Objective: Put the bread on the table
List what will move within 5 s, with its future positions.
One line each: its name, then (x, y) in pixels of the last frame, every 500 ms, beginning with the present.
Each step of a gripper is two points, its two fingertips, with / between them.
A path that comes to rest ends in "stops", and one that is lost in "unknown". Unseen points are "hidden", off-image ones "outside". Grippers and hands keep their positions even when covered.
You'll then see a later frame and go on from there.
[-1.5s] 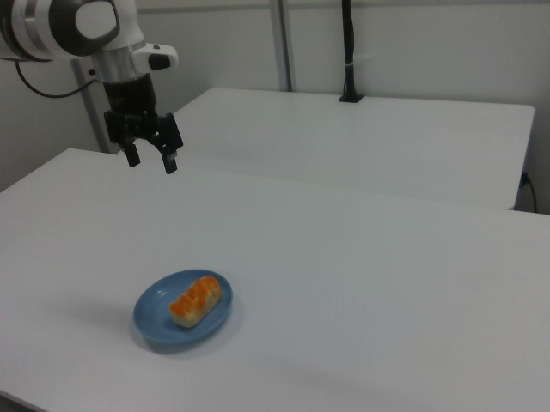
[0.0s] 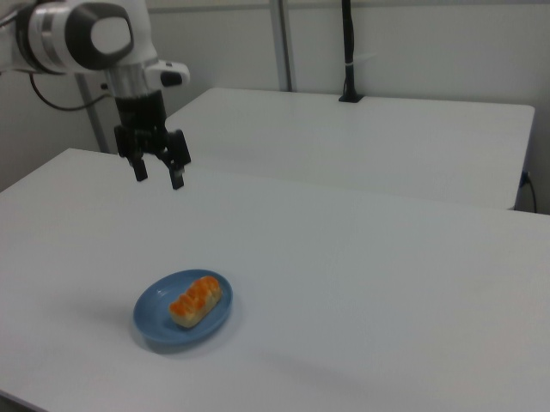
golden bread roll: (196, 301) (196, 301) (196, 301) (196, 301) (196, 281) (203, 265) (217, 253) (231, 242) (237, 238) stops
gripper: (178, 186)/(145, 179) (190, 241)/(159, 232) (213, 281)/(183, 269) (210, 299)/(181, 287) (202, 302)/(188, 297) (221, 238)/(206, 233) (242, 229)/(227, 225) (241, 233)/(223, 229) (248, 218)/(218, 212) (213, 177)/(182, 171) (188, 160)/(158, 153)

